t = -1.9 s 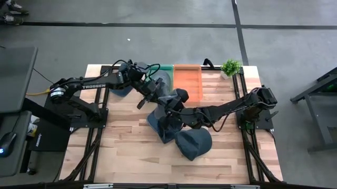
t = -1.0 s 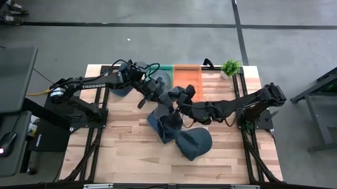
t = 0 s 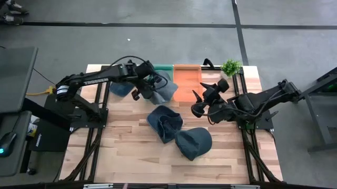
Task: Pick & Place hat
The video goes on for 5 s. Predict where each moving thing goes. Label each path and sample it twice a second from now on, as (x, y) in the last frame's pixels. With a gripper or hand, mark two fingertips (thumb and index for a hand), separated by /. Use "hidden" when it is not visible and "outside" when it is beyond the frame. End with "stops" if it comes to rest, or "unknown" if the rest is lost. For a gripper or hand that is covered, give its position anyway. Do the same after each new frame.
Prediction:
human hand: outside outside (140, 168)/(153, 174) (142, 169)/(151, 168) (141, 172)/(147, 166) (139, 173)/(146, 167) (135, 180)/(141, 174) outside outside outside outside
robot's left gripper: (156, 92)/(155, 92) (156, 88)/(156, 88) (153, 82)/(152, 82) (156, 84)/(155, 84) (160, 82)/(158, 82) (165, 81)/(160, 83) (163, 75)/(156, 80) (159, 75)/(154, 82) (153, 89)/(155, 98) (155, 98)/(157, 105) (148, 97)/(149, 103)
robot's right gripper: (193, 91)/(200, 84) (196, 93)/(201, 86) (199, 93)/(204, 86) (200, 92)/(205, 85) (200, 92)/(205, 85) (200, 93)/(205, 86) (200, 94)/(204, 87) (191, 93)/(194, 86) (183, 89)/(187, 85) (186, 81)/(186, 81) (182, 81)/(182, 81)

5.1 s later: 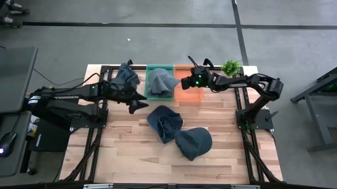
robot's left gripper: (147, 99)/(149, 105) (146, 107)/(148, 114) stops
robot's right gripper: (181, 80)/(181, 80) (174, 82)/(174, 82) (170, 88)/(170, 88) (167, 88)/(167, 88) (169, 84)/(169, 84) (180, 89)/(180, 89) (177, 90)/(177, 90) (171, 91)/(171, 91) (166, 92)/(166, 92) (166, 94)/(166, 94) (166, 90)/(166, 90)

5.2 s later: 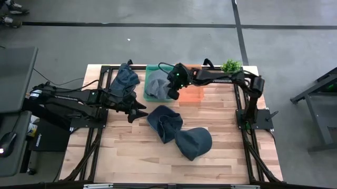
robot's left gripper: (146, 108)/(148, 114) (146, 108)/(148, 114) (146, 108)/(148, 115) (146, 112)/(146, 119) (145, 114)/(144, 122) (144, 116)/(143, 124) (143, 116)/(142, 124) stops
robot's right gripper: (167, 87)/(167, 87) (177, 97)/(177, 97) (190, 122)/(189, 119) (192, 142)/(193, 133) (192, 155)/(193, 146) (196, 144)/(197, 136) (184, 152)/(187, 144) (181, 148)/(185, 141) (179, 148)/(183, 141) (178, 145)/(182, 138) (178, 145)/(182, 139)

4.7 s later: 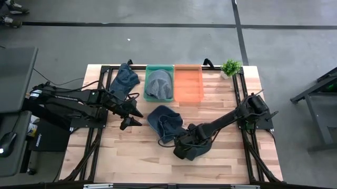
dark teal cap: (194, 143) (194, 143) (194, 142) (194, 141) (196, 138) (196, 127) (193, 108) (192, 91) (188, 85) (184, 81) (189, 82)
robot's left gripper: (143, 118)/(141, 125) (142, 118)/(141, 125) (142, 118)/(141, 125) (142, 118)/(141, 126) (142, 118)/(141, 126) (143, 118)/(141, 125) (143, 117)/(142, 125) (144, 113)/(144, 120) (143, 112)/(145, 118) stops
robot's right gripper: (178, 146)/(182, 139) (179, 144)/(182, 141) (181, 147)/(181, 147) (187, 140)/(187, 140) (193, 133)/(193, 133) (195, 123)/(195, 123) (191, 102)/(191, 102) (190, 81)/(190, 81) (190, 70)/(190, 70) (188, 68)/(188, 68) (191, 72)/(191, 72)

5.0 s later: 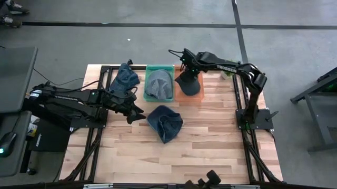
robot's left gripper: (143, 112)/(145, 117) (143, 112)/(146, 117) (143, 111)/(146, 116) (143, 111)/(146, 116) (143, 110)/(146, 115) (143, 110)/(146, 114) (143, 110)/(146, 115) (143, 110)/(146, 115) (143, 109)/(147, 113) (143, 107)/(147, 111) (143, 105)/(147, 110)
robot's right gripper: (191, 72)/(191, 72) (194, 65)/(194, 65) (191, 66)/(191, 66) (189, 69)/(189, 69) (189, 75)/(189, 75) (188, 76)/(188, 76) (186, 79)/(189, 76) (187, 72)/(191, 68) (188, 66)/(192, 62) (184, 73)/(186, 68) (187, 90)/(187, 89)

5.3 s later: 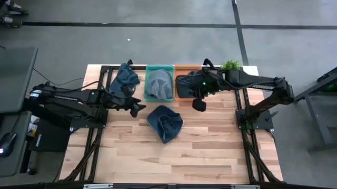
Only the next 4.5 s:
robot's left gripper: (141, 101)/(146, 106) (124, 93)/(131, 93) (119, 94)/(126, 90) (120, 99)/(125, 93) (116, 100)/(121, 94) (115, 98)/(120, 92) (116, 97)/(120, 91) (117, 95)/(121, 88) (121, 91)/(123, 86) (123, 86)/(123, 86)
robot's right gripper: (189, 95)/(189, 95) (188, 101)/(188, 101) (188, 102)/(188, 102) (187, 103)/(187, 103) (187, 104)/(187, 104) (187, 103)/(187, 103) stops

